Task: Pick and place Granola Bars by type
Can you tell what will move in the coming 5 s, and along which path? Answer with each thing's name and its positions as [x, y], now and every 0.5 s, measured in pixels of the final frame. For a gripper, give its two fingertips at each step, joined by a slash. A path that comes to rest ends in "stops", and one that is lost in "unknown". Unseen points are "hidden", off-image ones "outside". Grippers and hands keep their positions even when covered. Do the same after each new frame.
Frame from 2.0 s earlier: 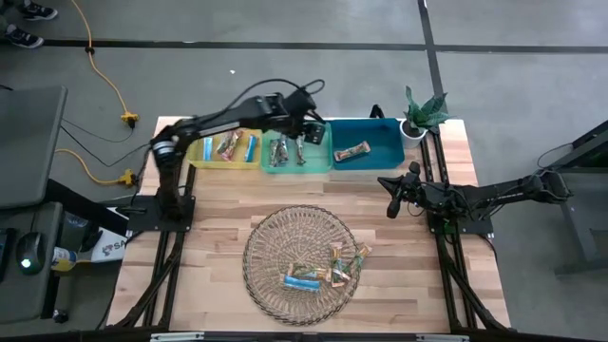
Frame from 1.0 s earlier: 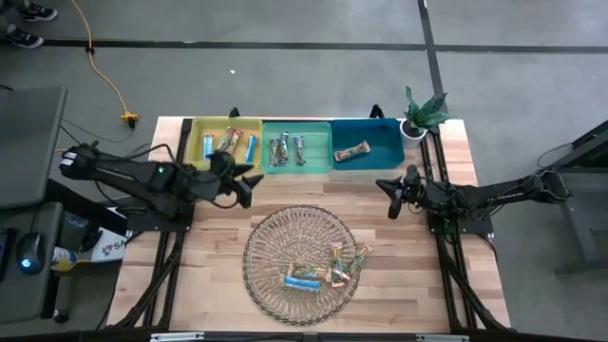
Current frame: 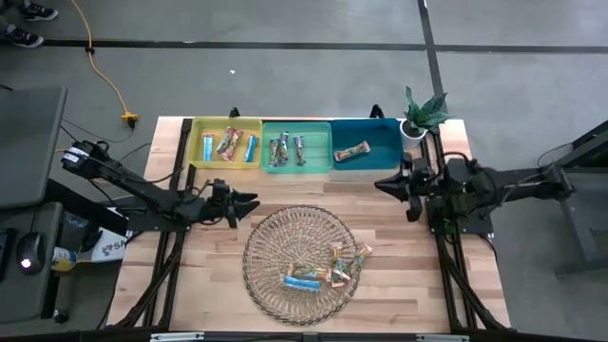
robot's left gripper: [258, 196]/[260, 203] [255, 189]/[258, 197] [261, 191]/[259, 202] [254, 200]/[246, 212] [251, 195]/[242, 207] [239, 197]/[228, 211] [240, 196]/[229, 208] [249, 200]/[239, 211] [245, 195]/[236, 210] [237, 203]/[228, 218] [230, 202]/[222, 218]
robot's right gripper: [374, 185]/[374, 184] [346, 204]/[345, 199] [319, 240]/[319, 235] [316, 264]/[316, 258] [305, 266]/[305, 255] [298, 282]/[298, 269] [303, 304]/[302, 291] [298, 294]/[298, 281] [297, 296]/[298, 280] [297, 295]/[300, 279] [298, 300]/[301, 284]

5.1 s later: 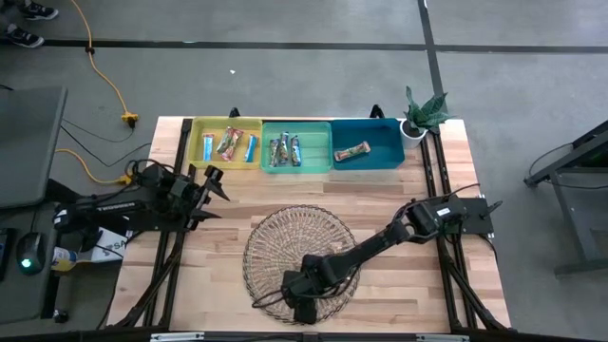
blue wrapped granola bar: hidden hidden hidden hidden hidden hidden [266, 276] [282, 229] [303, 170] [339, 117] [356, 104]
robot's right gripper: [300, 304]/[302, 288] [298, 298]/[301, 284] [300, 294]/[301, 285] [300, 292]/[301, 286] [295, 295]/[296, 292] [286, 290]/[287, 287] [268, 281]/[268, 278] [275, 254]/[276, 251] [305, 180]/[306, 177] [349, 117]/[351, 114] [356, 117]/[358, 115]

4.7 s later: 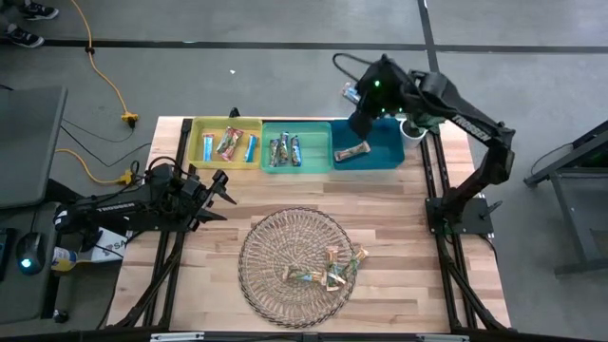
blue wrapped granola bar: [355, 96] [356, 110] [357, 123] [357, 137] [349, 146] stops
robot's right gripper: [356, 107]/[358, 105] [353, 125]/[355, 124] [357, 144]/[359, 143] [355, 141]/[358, 141] [345, 135]/[348, 134] [331, 153]/[330, 147] [346, 205]/[345, 197] [358, 234]/[355, 226] [364, 262]/[355, 249] [364, 265]/[354, 254] [361, 267]/[352, 256]

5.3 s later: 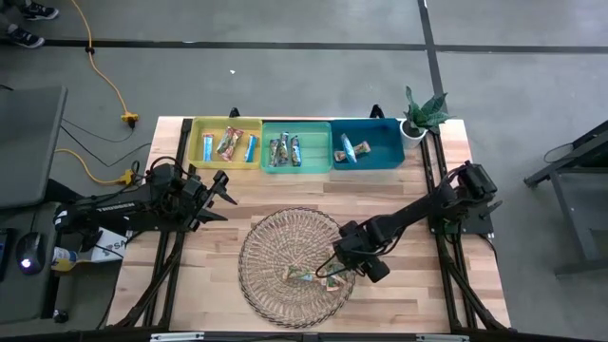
robot's right gripper: [361, 267]/[352, 255] [359, 265]/[353, 255] [358, 263]/[354, 256] [354, 261]/[352, 254] [344, 265]/[341, 258] [354, 268]/[350, 261] [355, 276]/[350, 269] [354, 276]/[344, 264] [352, 272]/[343, 261] [351, 272]/[346, 265] [350, 271]/[347, 266]

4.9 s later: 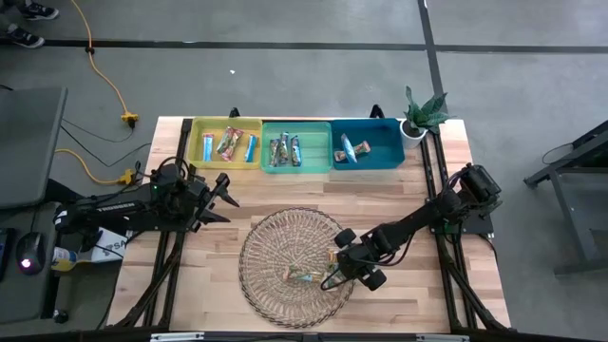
green and tan granola bar: [346, 267] hidden [319, 269] [296, 253] [288, 188] [289, 155] [321, 104] [348, 99] [361, 113] [363, 124] [366, 130]
robot's right gripper: [351, 271]/[346, 265] [346, 272]/[343, 268] [327, 275]/[324, 271] [295, 258]/[293, 252] [292, 181]/[294, 176] [289, 158]/[292, 153] [322, 105]/[327, 102] [356, 97]/[360, 94] [359, 122]/[362, 120] [364, 130]/[368, 129] [365, 130]/[369, 130]

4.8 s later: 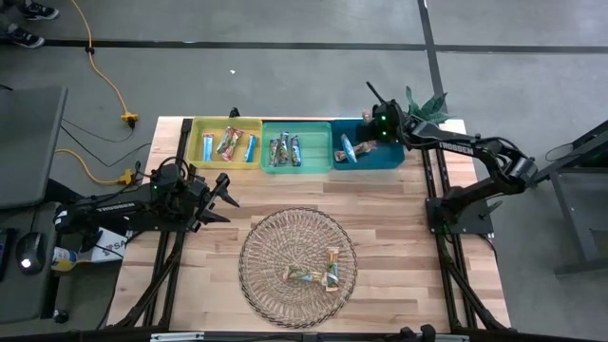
green and tan granola bar: [367, 126] [364, 135] [361, 143] stops
robot's right gripper: [366, 129]/[370, 129] [365, 133]/[368, 133] [361, 137]/[367, 136] [339, 125]/[343, 123] [310, 156]/[310, 148] [314, 208]/[313, 190] [301, 240]/[300, 222] [301, 275]/[299, 258] [304, 288]/[306, 272] [303, 285]/[305, 269] [302, 281]/[304, 265]

